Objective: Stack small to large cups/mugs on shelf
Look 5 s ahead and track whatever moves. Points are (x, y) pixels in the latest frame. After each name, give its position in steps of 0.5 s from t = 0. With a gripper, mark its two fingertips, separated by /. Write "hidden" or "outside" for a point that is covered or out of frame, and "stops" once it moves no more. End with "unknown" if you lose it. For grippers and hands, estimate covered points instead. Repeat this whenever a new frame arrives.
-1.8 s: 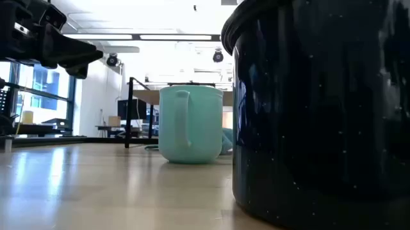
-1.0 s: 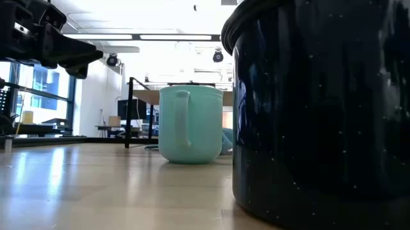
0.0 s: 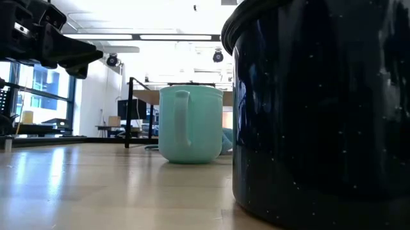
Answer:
robot's left gripper: (102, 54)/(96, 51) (102, 53)/(96, 49) outside outside outside outside outside outside (169, 45)/(173, 28) (141, 73)/(150, 58) (153, 78)/(164, 66)
robot's right gripper: (311, 70)/(310, 72) (311, 70)/(310, 72) (311, 70)/(310, 72) (313, 55)/(311, 59) (317, 34)/(314, 42) (320, 26)/(317, 34) outside/(335, 1) outside outside outside outside

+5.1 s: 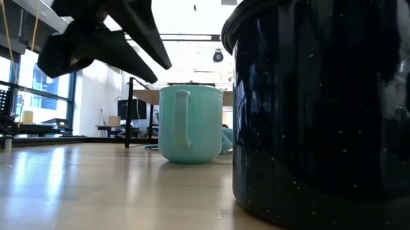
mint green mug: (190, 124) (190, 124) (190, 124) (190, 124) (190, 124) (190, 124) (188, 115) (184, 91) (175, 64) (165, 65) (168, 70)
robot's left gripper: (157, 80)/(168, 69) (170, 85)/(181, 75) (156, 59)/(163, 52) (186, 80)/(188, 76) (185, 97)/(185, 94) (196, 100)/(197, 96) (197, 108)/(197, 108) (192, 76)/(192, 76) (181, 49)/(181, 49) (168, 58)/(168, 58) (174, 64)/(174, 64)
robot's right gripper: outside outside outside outside outside outside outside/(301, 0) outside/(301, 0) outside/(298, 5) (280, 10)/(279, 16) (259, 21)/(260, 27)

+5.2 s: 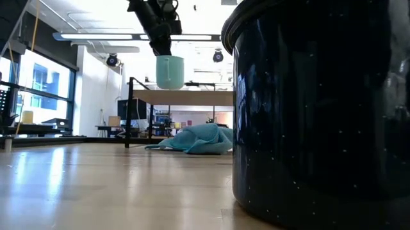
robot's left gripper: (174, 66)/(174, 66) (175, 71)/(175, 71) (172, 75)/(172, 75) stops

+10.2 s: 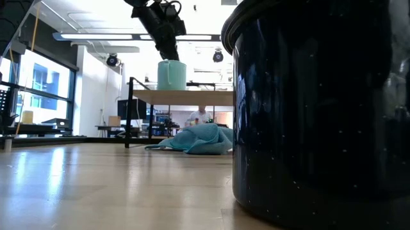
robot's left gripper: (181, 66)/(181, 65) (182, 32)/(182, 30) outside outside outside outside outside outside outside stops
robot's right gripper: (261, 20)/(261, 26) (261, 20)/(261, 26) (262, 18)/(261, 25) (274, 3)/(272, 13) outside outside outside outside/(271, 8) (275, 23)/(266, 43) (278, 18)/(263, 41) (278, 38)/(262, 58)

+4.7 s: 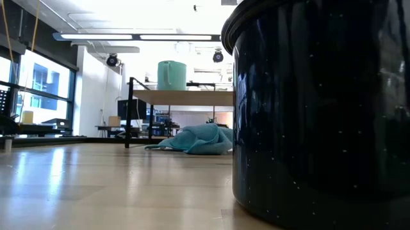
black speckled mug: (336, 112) (336, 112) (338, 111) (348, 111) (356, 111) (356, 111) (361, 109) (325, 83) (235, 51) (160, 24) (178, 22)
robot's right gripper: (262, 24)/(250, 46) (278, 46)/(262, 66) (279, 65)/(263, 85) (283, 67)/(275, 79) (284, 65)/(274, 82) (286, 63)/(272, 84) (291, 89)/(279, 105) (252, 74)/(251, 75) (216, 58)/(216, 58) (181, 30)/(181, 30) (197, 20)/(197, 20)

